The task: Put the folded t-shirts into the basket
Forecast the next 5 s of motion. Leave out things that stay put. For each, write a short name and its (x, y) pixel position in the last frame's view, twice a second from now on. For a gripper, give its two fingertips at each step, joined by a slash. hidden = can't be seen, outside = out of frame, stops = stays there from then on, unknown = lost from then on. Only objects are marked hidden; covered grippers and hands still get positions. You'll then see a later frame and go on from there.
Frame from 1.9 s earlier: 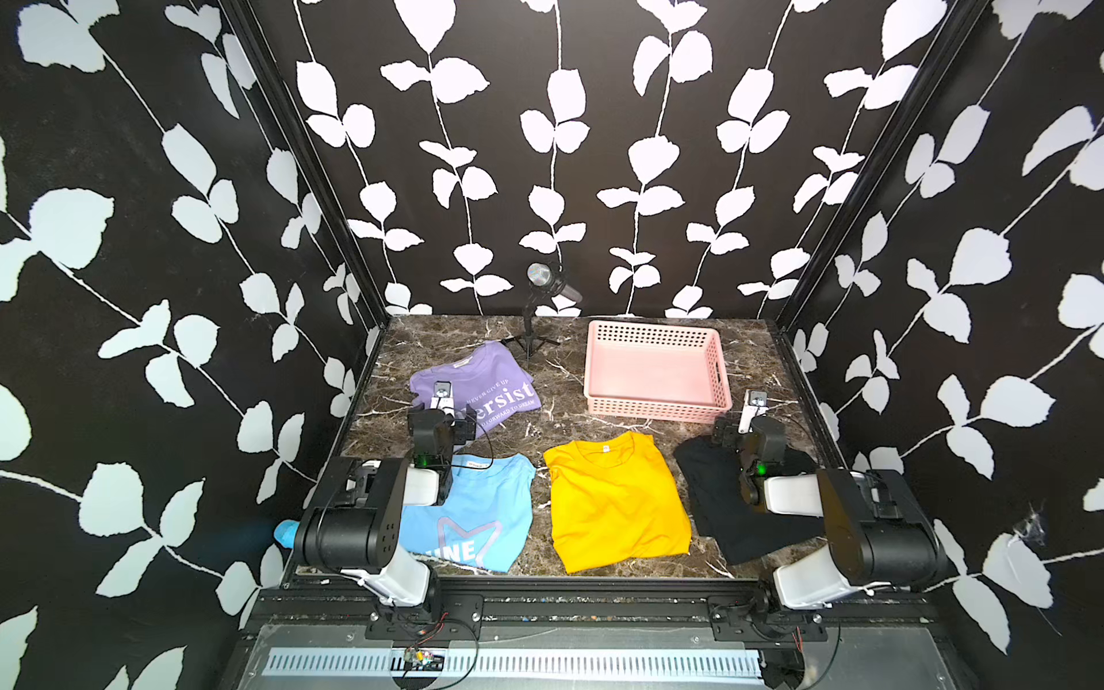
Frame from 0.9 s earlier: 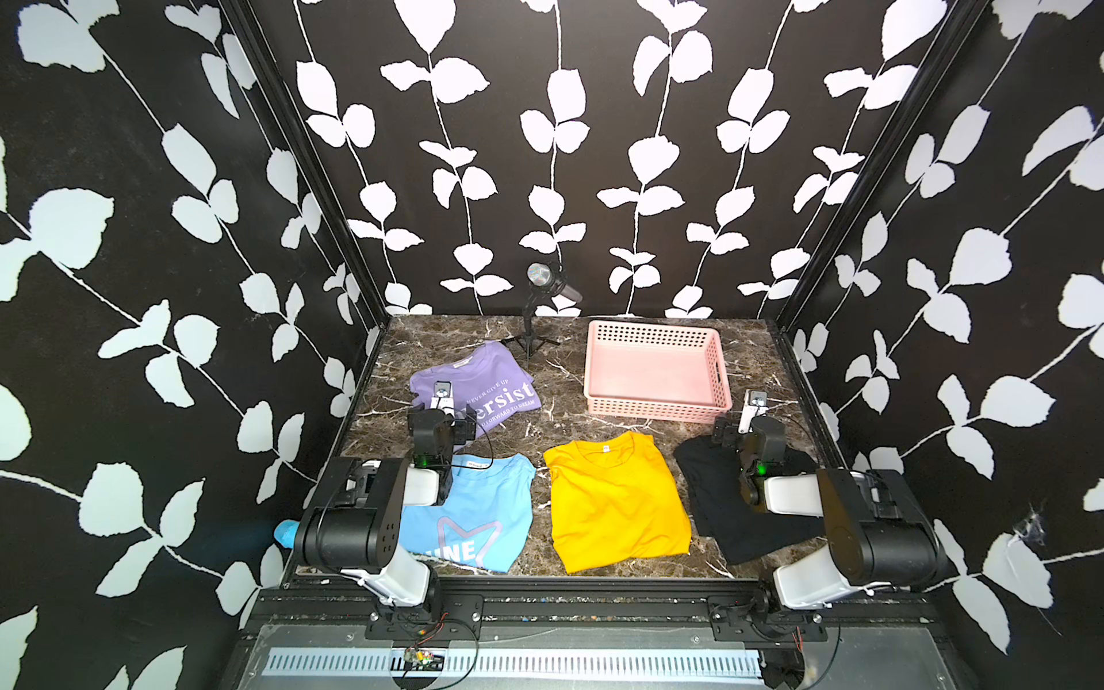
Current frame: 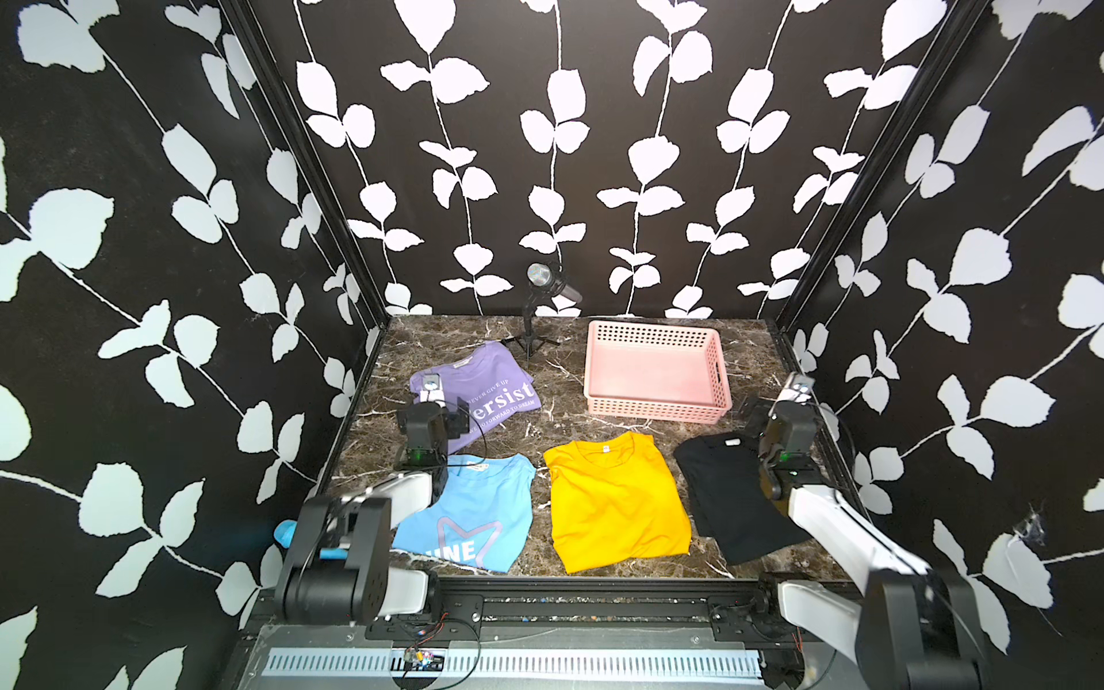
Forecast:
yellow t-shirt: (618, 500) (618, 500) (618, 500) (618, 500) (621, 497) (623, 495) (631, 466) (641, 421) (653, 380) (656, 368) (656, 369)
left gripper: (407, 404)/(462, 402) (485, 397)/(523, 417) (559, 455)/(569, 480) (573, 462)/(574, 486) (578, 466)/(578, 473) (580, 464)/(580, 471) (589, 439)/(589, 446) (620, 388)/(620, 395) (633, 339)/(633, 346) stops
right gripper: (750, 402)/(799, 411) (680, 445)/(702, 423) (640, 467)/(649, 445) (637, 474)/(640, 452) (640, 466)/(640, 459) (642, 462)/(642, 455) (655, 440)/(655, 434) (666, 398)/(666, 391) (683, 361)/(683, 354) (681, 343)/(682, 336) (677, 342)/(679, 336)

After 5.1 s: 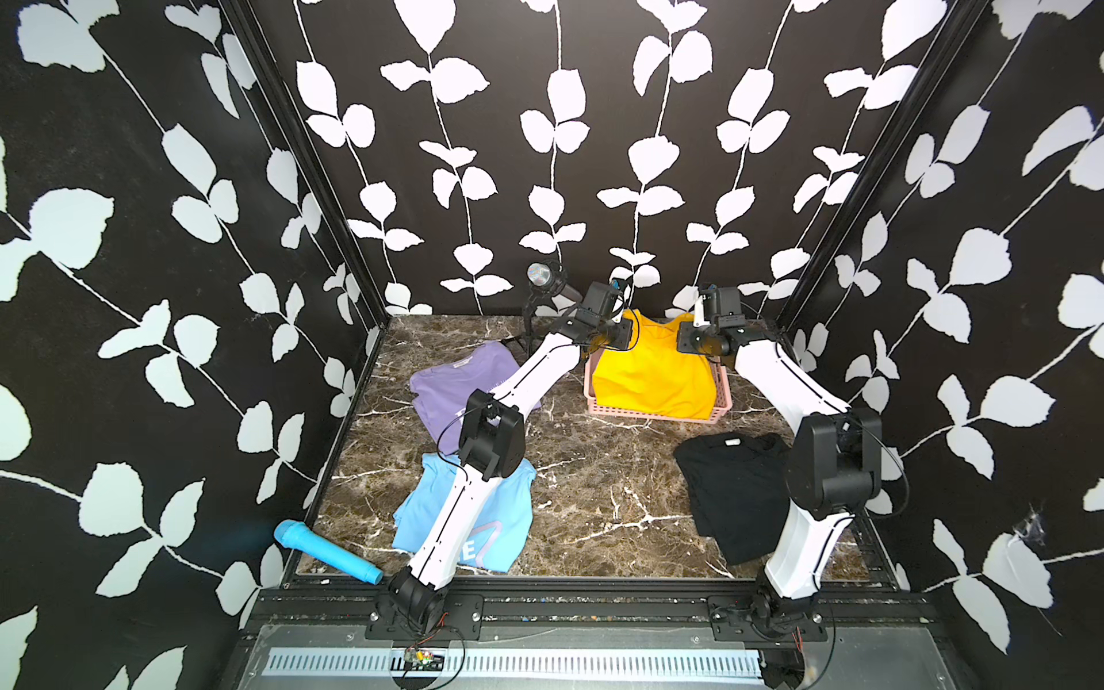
black t-shirt: (756, 495) (756, 495) (756, 495) (756, 495) (756, 495) (756, 495) (756, 495) (756, 495) (756, 495) (745, 496) (686, 496)
left gripper: (630, 335)/(631, 342) (626, 343)/(630, 350) (621, 350)/(628, 358) (614, 350)/(628, 363) (606, 343)/(624, 357) (587, 359)/(607, 378) (562, 402)/(580, 426) (552, 428)/(568, 452) (553, 431)/(569, 453) (552, 433)/(566, 457) (541, 439)/(556, 463)
right gripper: (676, 343)/(678, 336) (676, 350)/(679, 343) (675, 356)/(680, 349) (675, 358)/(687, 346) (675, 368)/(689, 353) (670, 415)/(681, 395) (674, 468)/(681, 444) (678, 485)/(682, 464) (681, 486)/(683, 474) (675, 490)/(675, 483) (629, 488)/(629, 481)

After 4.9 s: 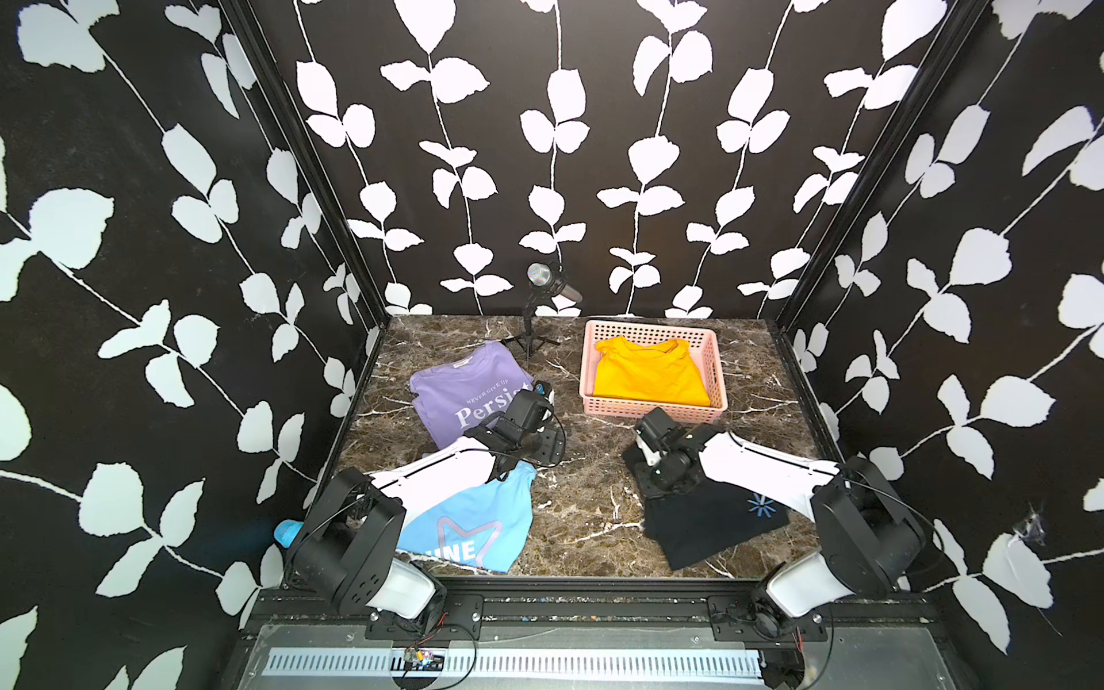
black t-shirt: (704, 499) (649, 490) (631, 486) stops
left gripper: (545, 440)/(559, 464) (531, 437)/(546, 460) (523, 433)/(538, 455) (569, 438)/(574, 461) (583, 435)/(581, 455) (579, 447)/(577, 459) (576, 454)/(574, 461) (575, 451)/(573, 458) (571, 438)/(568, 457) (577, 442)/(573, 460) (582, 447)/(579, 459)
right gripper: (643, 492)/(643, 485) (597, 476)/(599, 466) (583, 466)/(588, 448) (661, 449)/(668, 426) (659, 454)/(664, 433) (648, 465)/(648, 444) (644, 452)/(645, 437) (662, 465)/(662, 455) (660, 469)/(661, 448) (656, 465)/(657, 445) (655, 460)/(656, 447)

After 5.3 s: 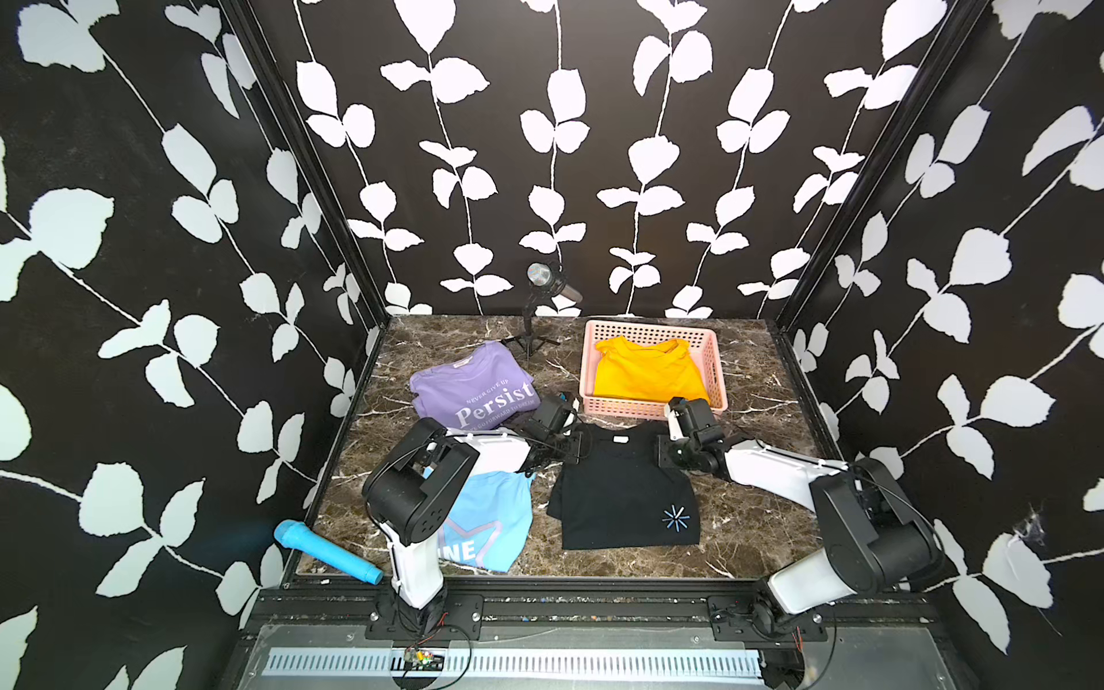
black t-shirt: (623, 488) (624, 464) (630, 425) (638, 400) (646, 381) (651, 369) stops
left gripper: (583, 448)/(581, 455) (578, 427)/(578, 434) (581, 392)/(581, 399) (600, 362)/(600, 369) (617, 339)/(617, 346) (618, 330)/(618, 337) (614, 336)/(614, 343) (616, 330)/(616, 337) (618, 325)/(618, 332) (618, 332)/(618, 339) (615, 341)/(618, 350)
right gripper: (657, 457)/(657, 450) (673, 443)/(673, 436) (685, 412)/(686, 405) (686, 386)/(687, 380) (681, 364)/(683, 357) (676, 350)/(678, 343) (674, 347)/(675, 340) (677, 341)/(679, 334) (681, 335)/(683, 328) (682, 344)/(684, 337) (681, 354)/(685, 345)

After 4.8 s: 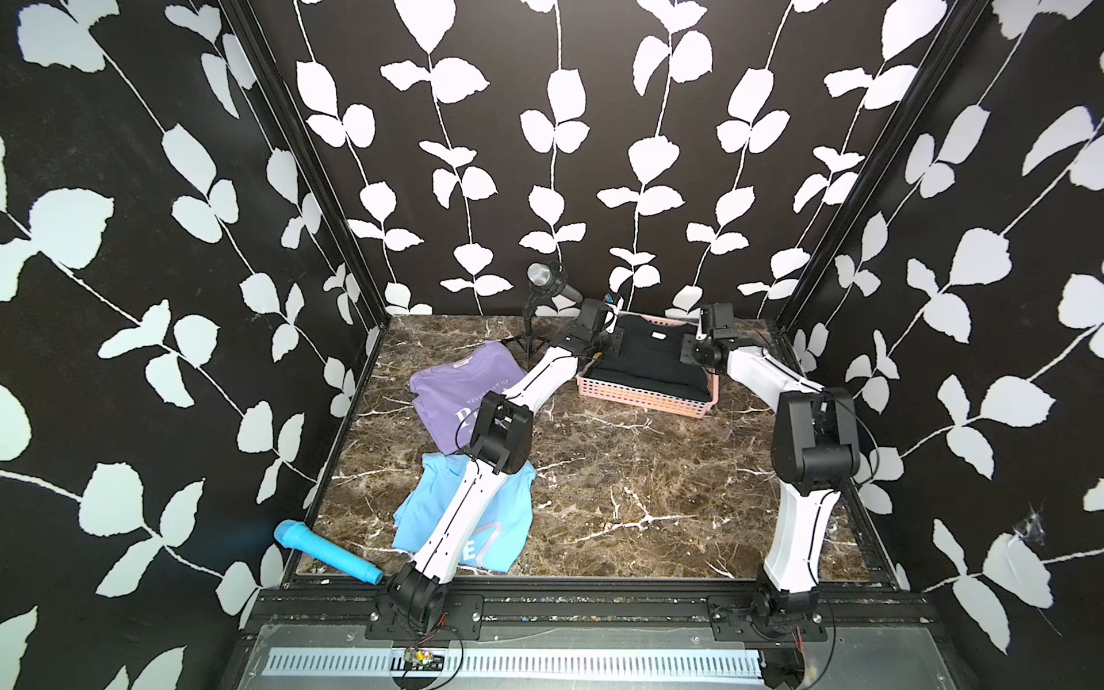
light blue t-shirt: (466, 512) (466, 512) (466, 512) (466, 512) (466, 512) (466, 512) (466, 512) (466, 512) (466, 512) (540, 503) (586, 495)
left gripper: (618, 343)/(618, 350) (610, 336)/(618, 349) (616, 335)/(628, 351) (623, 369)/(628, 375) (610, 379)/(616, 385) (610, 379)/(615, 384) (583, 390)/(589, 396) (533, 440)/(541, 447) (525, 497)/(531, 503) (594, 492)/(599, 497) (607, 469)/(613, 485)
right gripper: (681, 355)/(683, 348) (680, 351)/(689, 338) (686, 352)/(696, 339) (683, 376)/(689, 371) (679, 389)/(684, 384) (668, 382)/(673, 377) (639, 381)/(644, 373) (636, 378)/(639, 370) (635, 401)/(641, 384) (664, 427)/(672, 405) (667, 445)/(673, 422)

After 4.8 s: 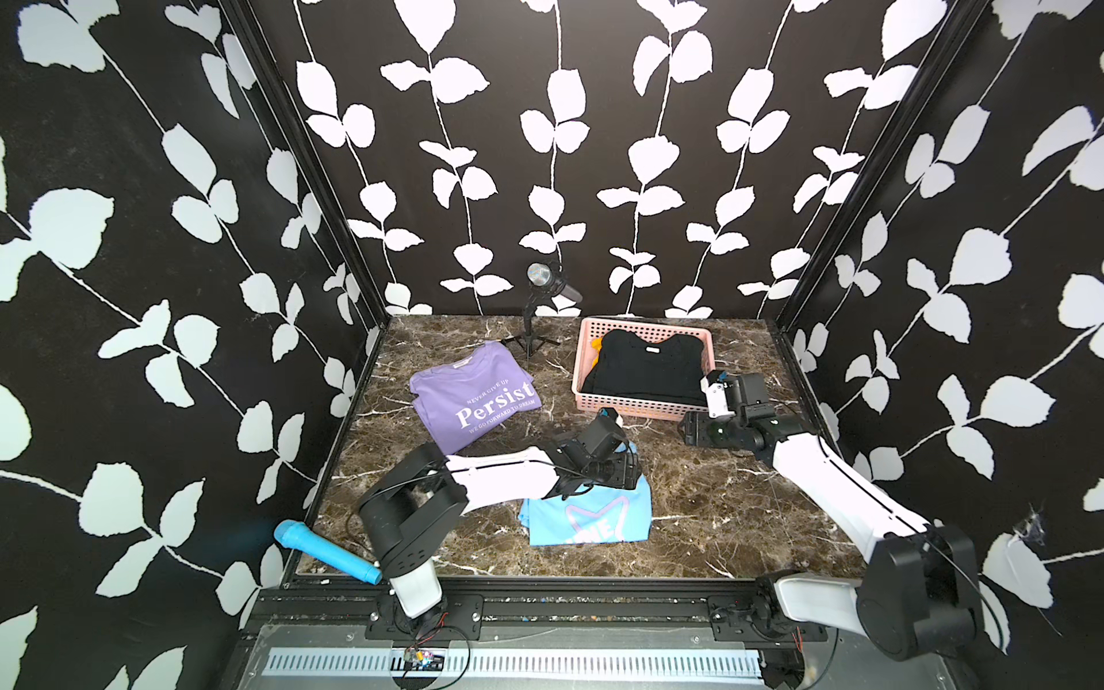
light blue t-shirt: (586, 495) (586, 494) (586, 493) (589, 485) (595, 451) (613, 396) (638, 370) stops
left gripper: (628, 474)/(635, 486) (575, 462)/(580, 482) (550, 459)/(552, 476) (554, 457)/(554, 464) (559, 425)/(559, 432) (580, 367)/(580, 374) (608, 336)/(608, 343) (621, 335)/(621, 342) (622, 343)/(622, 350) (615, 346)/(619, 354) (610, 343)/(621, 357)
right gripper: (681, 438)/(690, 416) (644, 455)/(648, 433) (622, 463)/(623, 448) (622, 454)/(622, 447) (635, 427)/(635, 420) (655, 378)/(655, 371) (676, 349)/(677, 342) (678, 345)/(679, 338) (669, 347)/(671, 340) (665, 348)/(669, 339) (671, 348)/(681, 335)

